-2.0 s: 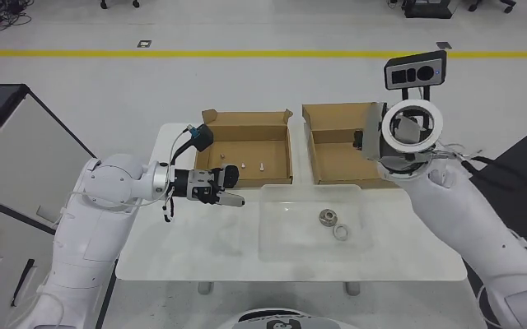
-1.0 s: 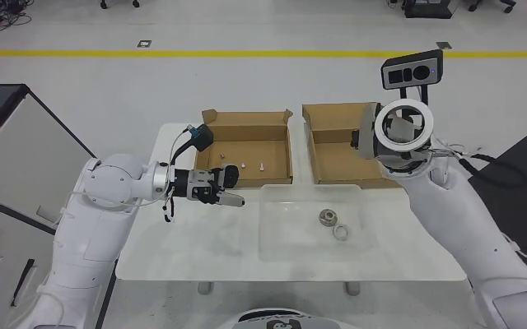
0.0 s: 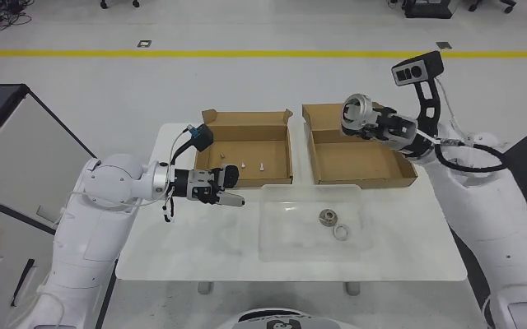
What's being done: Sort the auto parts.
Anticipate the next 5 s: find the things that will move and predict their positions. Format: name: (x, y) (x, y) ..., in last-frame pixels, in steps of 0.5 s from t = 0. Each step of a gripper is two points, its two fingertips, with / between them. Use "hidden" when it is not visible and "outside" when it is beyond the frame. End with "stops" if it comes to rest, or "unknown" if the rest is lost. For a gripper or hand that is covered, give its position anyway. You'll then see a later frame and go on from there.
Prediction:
white ring: (357, 111) (363, 115) (367, 117) (372, 132) (375, 142) (379, 149) (379, 154) (378, 159) stops
robot's right gripper: (341, 114)/(340, 114) (367, 114)/(367, 114) (375, 113)/(375, 113) (378, 130)/(379, 130) (384, 145)/(384, 145) (384, 152)/(384, 152) (387, 160)/(387, 160) (387, 164)/(388, 164) (380, 163)/(393, 163) (364, 144)/(403, 141) (354, 140)/(388, 126)

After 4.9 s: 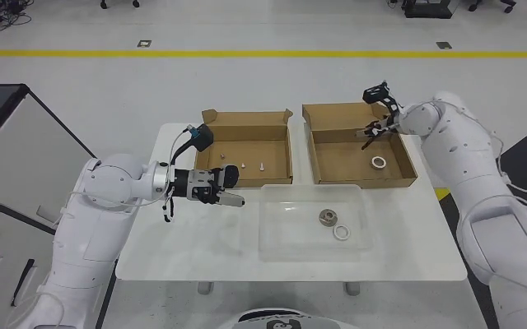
robot's right gripper: (355, 138)/(391, 126) (358, 176)/(386, 146) (354, 192)/(379, 158) (340, 217)/(355, 168) (340, 240)/(348, 190) (330, 245)/(338, 198) (322, 239)/(333, 200) (324, 230)/(332, 207) stops

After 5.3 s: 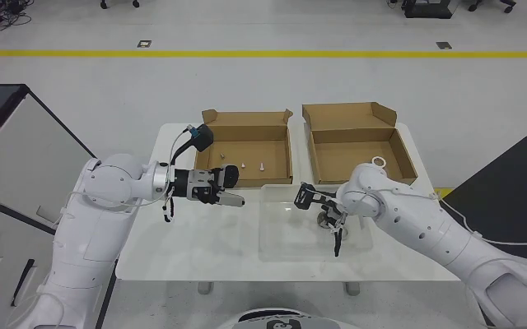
metal flange hub: (325, 219) (325, 217) (325, 216) (323, 213) (321, 208) (318, 203) (324, 202) (329, 200) (357, 190) (394, 195) (403, 194)
robot's right gripper: (324, 229)/(331, 212) (325, 228)/(332, 212) (329, 221)/(329, 219) (329, 214)/(330, 212) (332, 217)/(333, 215) (322, 205)/(323, 204) (323, 206)/(322, 205) (332, 201)/(330, 201) (359, 192)/(355, 193) (397, 199)/(392, 203) (407, 195)/(402, 200)

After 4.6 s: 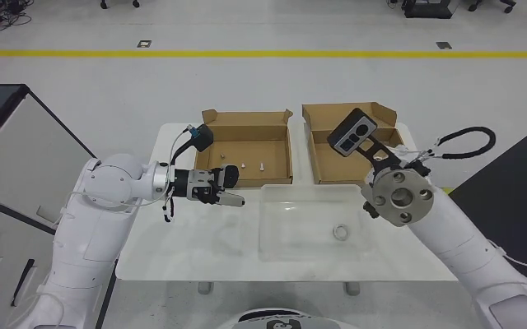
metal flange hub: (402, 197) (404, 193) (404, 192) (403, 190) (424, 152) (382, 159) (414, 149) (414, 151) (400, 149) (381, 125) (360, 131)
robot's right gripper: (404, 199)/(399, 203) (407, 195)/(402, 200) (407, 195)/(402, 200) (407, 195)/(402, 200) (432, 154)/(428, 159) (378, 165)/(374, 169) (418, 156)/(413, 161) (405, 159)/(400, 164) (405, 162)/(400, 167) (385, 127)/(382, 130) (371, 133)/(371, 135)

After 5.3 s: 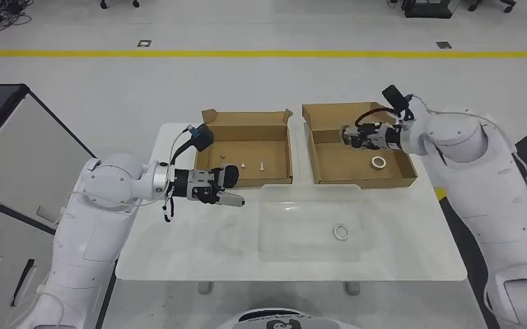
metal flange hub: (347, 135) (352, 144) (359, 154) (361, 160) (361, 164) (361, 164) (361, 164) hidden (361, 164) hidden (361, 164)
robot's right gripper: (349, 140)/(351, 141) (355, 147)/(356, 148) (365, 158)/(367, 159) (361, 163)/(363, 164) (350, 155)/(372, 169) (341, 131)/(371, 153) (340, 144)/(368, 161) (332, 165)/(358, 172) (332, 189)/(369, 161) (331, 219)/(354, 170) (324, 239)/(341, 186)

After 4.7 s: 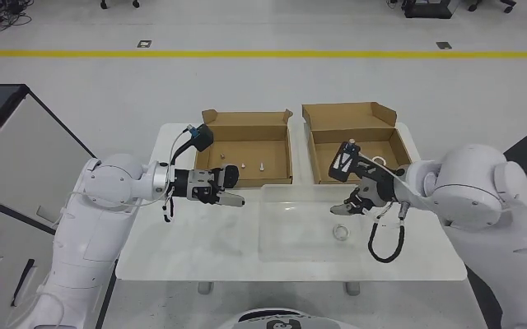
white ring: (341, 232) (341, 232) (341, 232) (341, 232) (341, 232) (341, 232) (340, 233) (335, 235) (333, 236) (332, 237) (329, 237)
robot's right gripper: (331, 219)/(354, 170) (327, 244)/(340, 192) (333, 243)/(342, 192) (338, 241)/(343, 203) (343, 237)/(345, 214) (343, 240)/(344, 218) (342, 240)/(344, 218) (336, 241)/(337, 222) (330, 240)/(330, 223) stops

